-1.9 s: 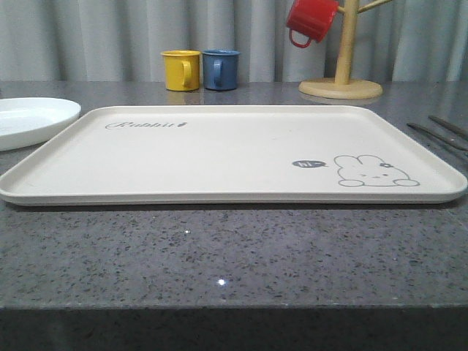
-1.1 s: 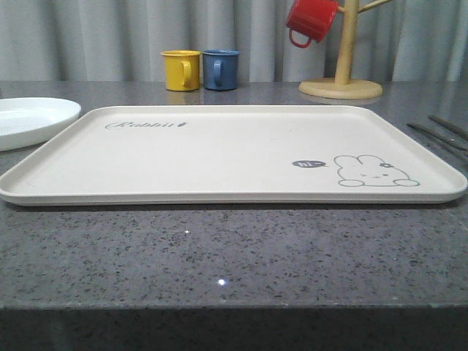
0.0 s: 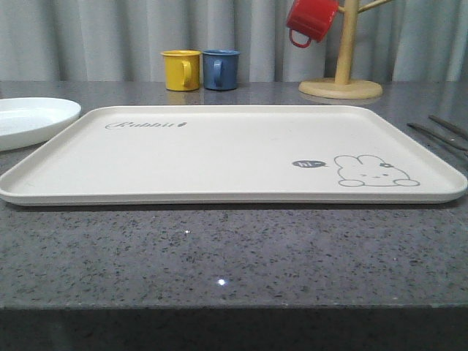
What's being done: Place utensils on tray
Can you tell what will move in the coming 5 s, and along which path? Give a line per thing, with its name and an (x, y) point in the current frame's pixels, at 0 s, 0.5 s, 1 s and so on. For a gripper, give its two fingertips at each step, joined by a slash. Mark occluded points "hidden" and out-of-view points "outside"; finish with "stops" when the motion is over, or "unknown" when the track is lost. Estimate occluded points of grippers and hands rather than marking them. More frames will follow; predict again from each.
white plate: (1, 124) (1, 124) (1, 124) (1, 124) (1, 124) (1, 124) (1, 124) (4, 124) (20, 118) (78, 132) (136, 147)
robot's left gripper: outside outside outside outside outside outside outside outside outside (29, 52)/(30, 52) (83, 114)/(85, 113)

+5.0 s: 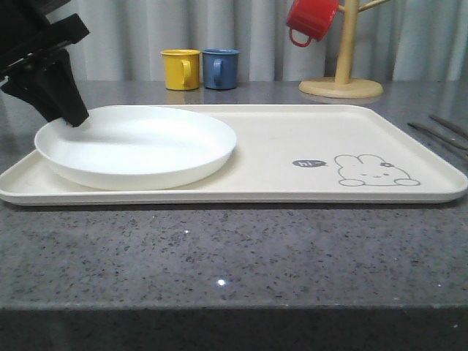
metal fork: (455, 146) (455, 146) (455, 146) (455, 146) (455, 146) (455, 146) (455, 145) (451, 124) (447, 103) (390, 114) (299, 145)
robot's left gripper: (83, 114)/(85, 113) (63, 70)/(86, 65) outside outside outside stops
robot's right gripper: outside outside outside outside outside outside (467, 105)/outside (454, 148)/outside outside (341, 66)/(347, 66) (290, 134)/(297, 135)

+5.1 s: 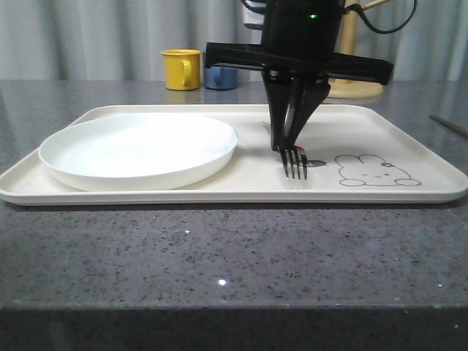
pair of metal chopsticks: (465, 135) (465, 135) (465, 135) (465, 135) (465, 135) (465, 135) (436, 102) (353, 88) (325, 136) (322, 149) (322, 149)
robot's right gripper: (288, 137)/(295, 138) (273, 138)/(298, 140) (348, 31)/(374, 32) outside outside outside outside (363, 84)/(378, 87) (332, 140)/(346, 142) (335, 117)/(359, 120) outside

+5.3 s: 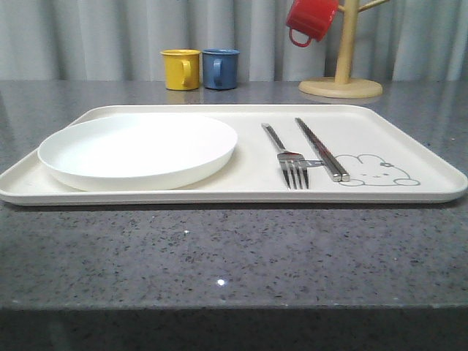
metal spoon: hidden hidden hidden hidden (375, 116) (376, 138) (376, 151) stops
robot's right gripper: outside outside outside outside (409, 84)/(415, 85) (375, 138)/(381, 140) (372, 113)/(399, 117) outside outside outside outside

